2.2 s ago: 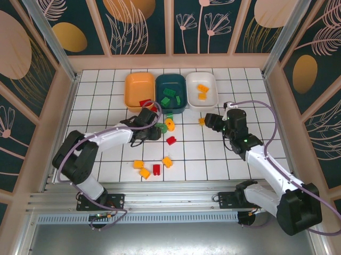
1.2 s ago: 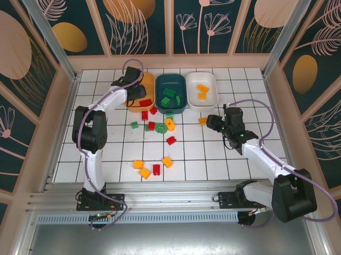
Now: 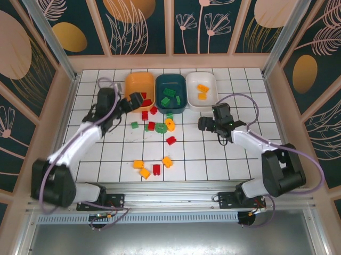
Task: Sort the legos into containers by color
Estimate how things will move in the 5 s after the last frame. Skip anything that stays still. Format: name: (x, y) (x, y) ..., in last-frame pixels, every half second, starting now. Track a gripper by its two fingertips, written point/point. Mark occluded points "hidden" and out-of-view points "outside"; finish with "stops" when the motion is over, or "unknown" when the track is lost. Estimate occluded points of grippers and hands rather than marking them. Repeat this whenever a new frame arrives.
robot's left gripper: (125, 104)/(140, 98) (124, 132)/(137, 124) (126, 127)/(139, 119) (127, 137)/(137, 127) (127, 135)/(138, 126) (122, 138)/(134, 127) (122, 144)/(133, 133) (122, 137)/(135, 126) (121, 138)/(133, 127) (124, 136)/(134, 124) (122, 134)/(133, 123)
robot's right gripper: (202, 123)/(219, 124) (198, 122)/(212, 121) (199, 121)/(206, 120) (201, 89)/(208, 89) (197, 90)/(210, 91) (173, 119)/(185, 116) (167, 141)/(179, 135) (168, 139)/(173, 136) (161, 128)/(166, 125) (144, 99)/(150, 96) (140, 96)/(150, 92)

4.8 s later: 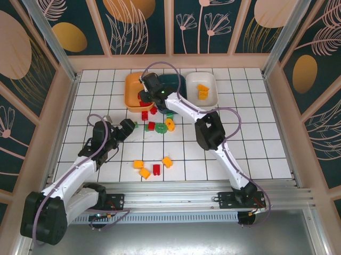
yellow brick: (167, 162) (167, 162) (167, 162) hidden hidden hidden hidden hidden hidden (201, 101) (201, 101)
robot's left gripper: (121, 134)/(132, 123) (121, 131)/(134, 122) (125, 137)/(136, 128) (125, 139)/(136, 130) (125, 137)/(136, 128) (125, 138)/(136, 129) (125, 132)/(136, 122) (128, 147)/(138, 137) (129, 164)/(138, 152) (130, 173)/(137, 158) (133, 170)/(139, 157)
robot's right gripper: (143, 95)/(149, 93) (143, 96)/(153, 92) (162, 131)/(172, 126) (164, 166)/(174, 158) (164, 165)/(173, 157) (167, 161)/(174, 156) (175, 133)/(181, 130) (198, 102)/(204, 102) (196, 95)/(208, 95) (201, 88)/(214, 89) (206, 98)/(219, 98)

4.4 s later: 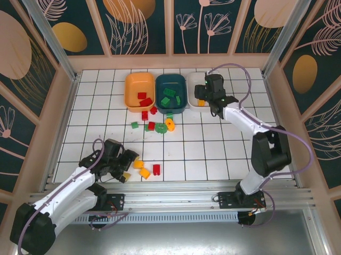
yellow brick: (139, 164) (139, 164) (139, 164) (140, 163) (141, 161) (143, 159) (151, 138) (179, 105) (202, 93) (208, 102) (208, 102)
robot's left gripper: (130, 174)/(137, 159) (133, 171)/(139, 156) (136, 167)/(140, 155) (136, 166)/(139, 157) (138, 166)/(142, 156) (140, 161)/(143, 155) (144, 141)/(148, 136) (178, 99)/(182, 95) (198, 95)/(202, 92) (194, 92)/(203, 88) (119, 90)/(131, 78)
robot's right gripper: (200, 88)/(213, 89) (205, 97)/(218, 98) (208, 99)/(221, 100) (211, 98)/(224, 100) (211, 101)/(224, 103) (212, 102)/(225, 104) (212, 103)/(225, 104) (219, 107)/(232, 110) (221, 109)/(233, 113) (211, 110)/(225, 112) (155, 146)/(167, 138)

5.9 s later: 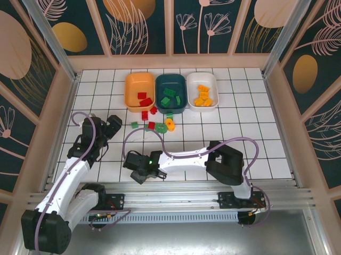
red rectangular brick: hidden hidden (157, 169) (157, 169) (157, 169) (157, 169) (157, 170) (162, 164) (153, 137) (141, 106) (134, 97)
robot's left gripper: (105, 133)/(117, 120) (105, 134)/(117, 120) (101, 132)/(112, 118) (105, 133)/(119, 121) (117, 141)/(134, 135) (143, 156)/(161, 156) (153, 166)/(163, 167) (161, 160)/(165, 160) (145, 112)/(150, 112) (133, 94)/(137, 92) (126, 89)/(142, 83)
robot's right gripper: (138, 175)/(146, 165) (142, 174)/(146, 169) (141, 148)/(146, 144) (202, 92)/(208, 92) (203, 94)/(214, 95) (201, 93)/(213, 94) (205, 105)/(218, 106) (205, 105)/(217, 106) (189, 111)/(201, 111) (164, 125)/(175, 121) (155, 130)/(165, 123)

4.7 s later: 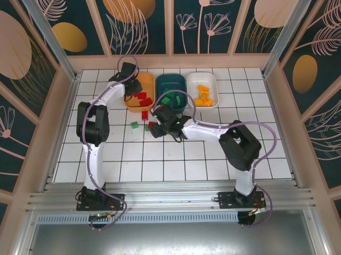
red rectangular brick: (136, 94) (134, 100) (133, 102) (133, 102) (133, 102) (133, 102) (133, 102) hidden hidden hidden hidden
robot's left gripper: (132, 90)/(137, 88) (123, 91)/(139, 84) (116, 106)/(132, 99) (116, 106)/(132, 98) (118, 118)/(133, 110) (119, 129)/(134, 122) (126, 126)/(139, 121) (130, 124)/(137, 122) (133, 124)/(138, 122) (154, 90)/(159, 89) (162, 96)/(176, 93)
robot's right gripper: (155, 129)/(165, 123) (154, 129)/(163, 120) (156, 128)/(162, 122) (157, 131)/(161, 126) (159, 112)/(164, 108) (170, 92)/(176, 90) (172, 95)/(184, 93) (178, 108)/(190, 106) (183, 107)/(195, 105) (194, 114)/(206, 114) (195, 114)/(208, 114)

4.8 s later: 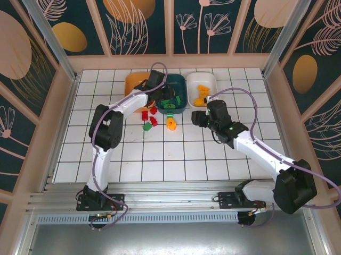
green square brick: (147, 126) (147, 126) hidden hidden hidden hidden hidden hidden (176, 94) stops
yellow round piece: (171, 124) (171, 124) (171, 124) (171, 124) (171, 124) (171, 124) (171, 124) (171, 124) (171, 124) (173, 122) (183, 111)
robot's left gripper: (166, 94)/(171, 93) (157, 95)/(172, 94) (141, 119)/(155, 120) (139, 124)/(152, 126) (145, 127)/(153, 128) (153, 130)/(158, 132) (164, 94)/(169, 95) (167, 89)/(176, 90) (148, 92)/(166, 91) (125, 126)/(143, 122) (124, 126)/(141, 122)
robot's right gripper: (195, 114)/(207, 113) (195, 114)/(207, 114) (190, 118)/(202, 117) (189, 118)/(201, 117) (189, 118)/(201, 117) (189, 118)/(201, 117) (190, 117)/(202, 116) (188, 119)/(200, 117) (172, 127)/(185, 123) (167, 130)/(176, 125) (170, 126)/(176, 123)

